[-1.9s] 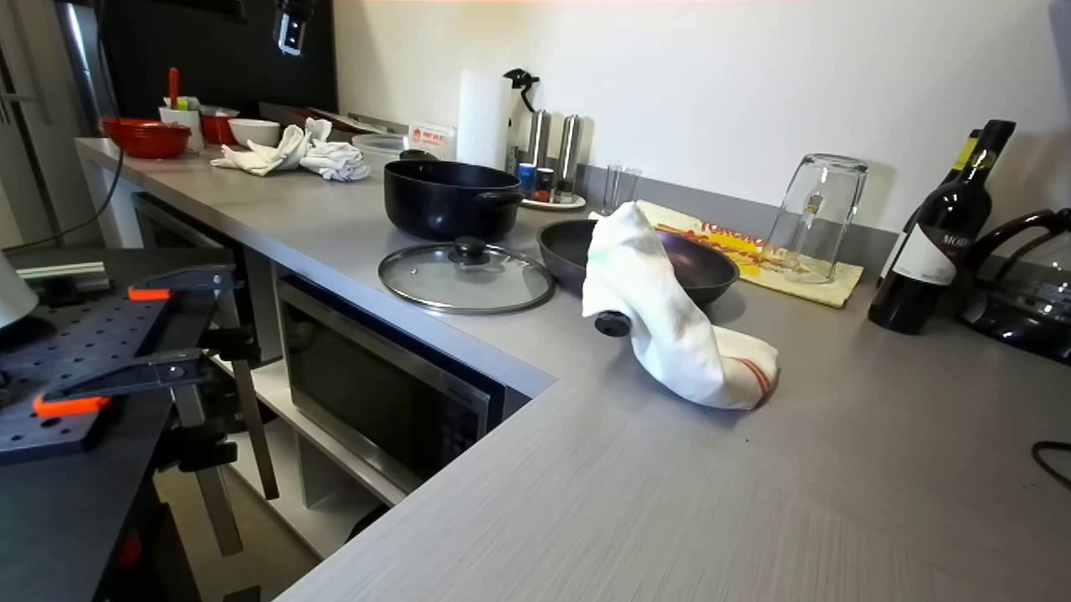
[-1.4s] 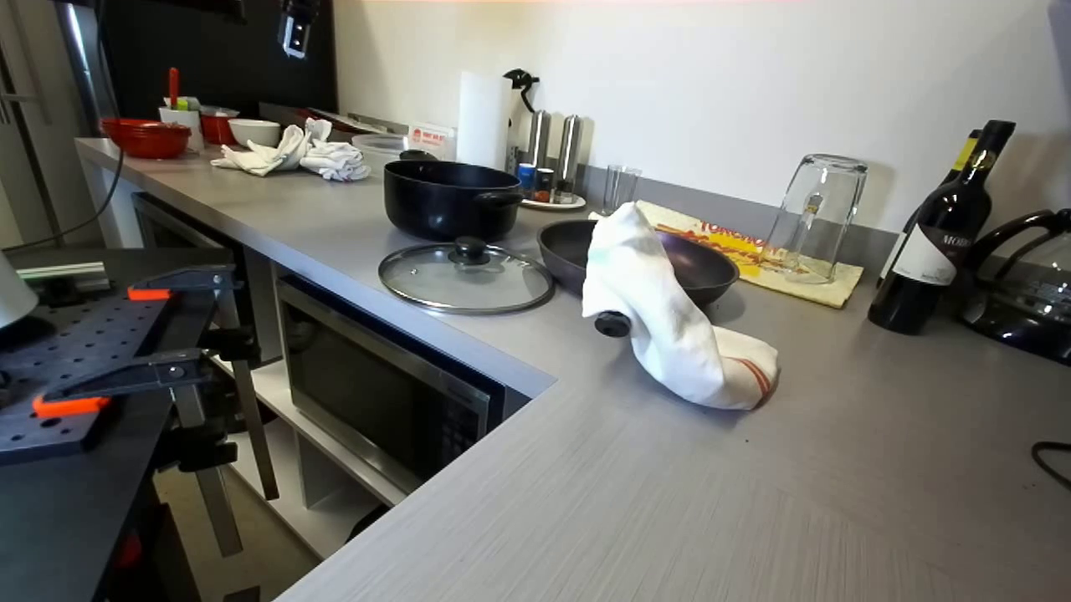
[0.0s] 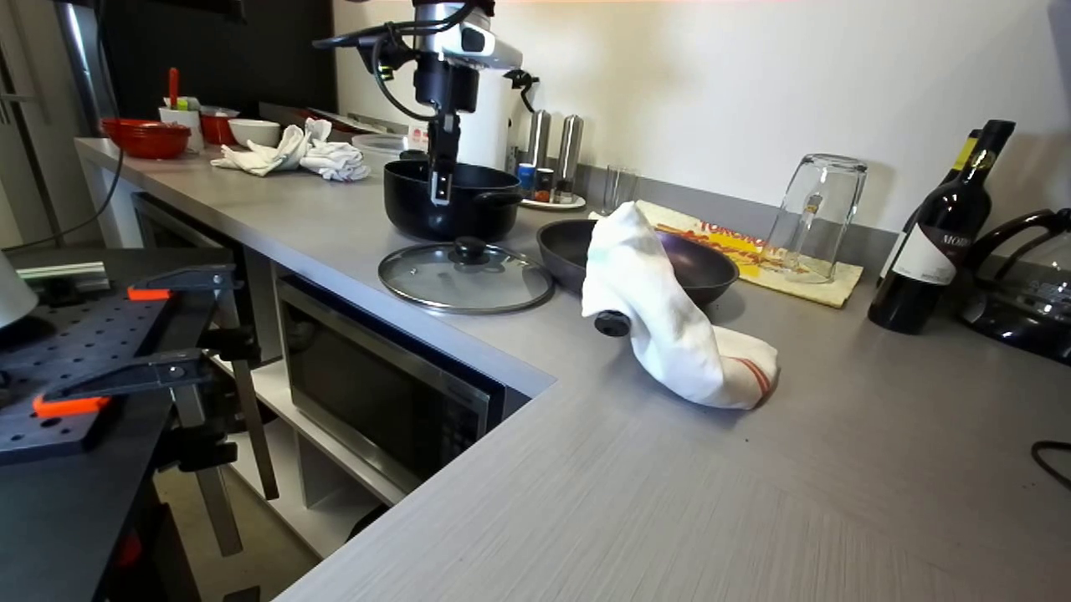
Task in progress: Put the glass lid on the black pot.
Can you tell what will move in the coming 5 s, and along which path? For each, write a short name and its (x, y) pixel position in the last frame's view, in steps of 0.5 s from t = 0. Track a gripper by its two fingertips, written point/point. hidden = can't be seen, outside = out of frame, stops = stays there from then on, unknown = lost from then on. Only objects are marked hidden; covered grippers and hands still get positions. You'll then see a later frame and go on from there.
glass lid with black knob: (465, 276) (465, 276) (465, 276) (465, 276) (465, 276) (461, 274) (448, 262) (435, 249) (421, 230) (404, 198) (411, 178)
gripper: (442, 203)/(437, 196) (471, 236)/(465, 225) (482, 252)/(477, 240) (482, 256)/(480, 249) (482, 256)/(481, 249) (476, 254)/(476, 247) (473, 235)/(474, 229) (454, 224)/(454, 219) (439, 210)/(441, 206) (422, 173)/(424, 173) (409, 141)/(410, 144)

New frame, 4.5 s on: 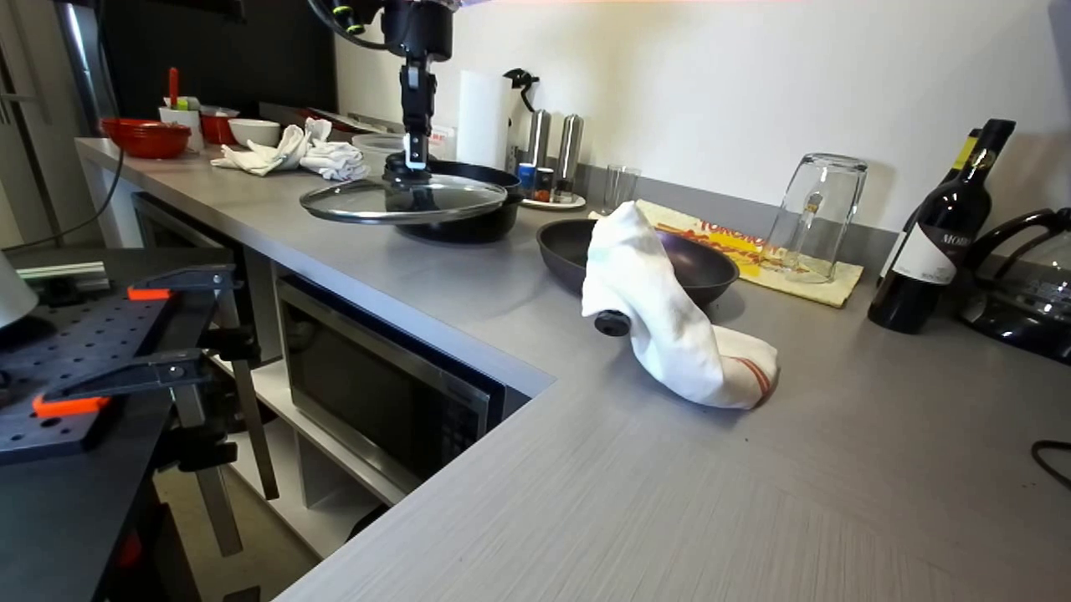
glass lid with black knob: (403, 196) (412, 177) (420, 157) (432, 143) (453, 147) (460, 148) stops
gripper: (421, 171)/(423, 170) (409, 140)/(410, 143) (420, 123)/(419, 128) (449, 118)/(445, 124) (474, 127)/(467, 132) stops

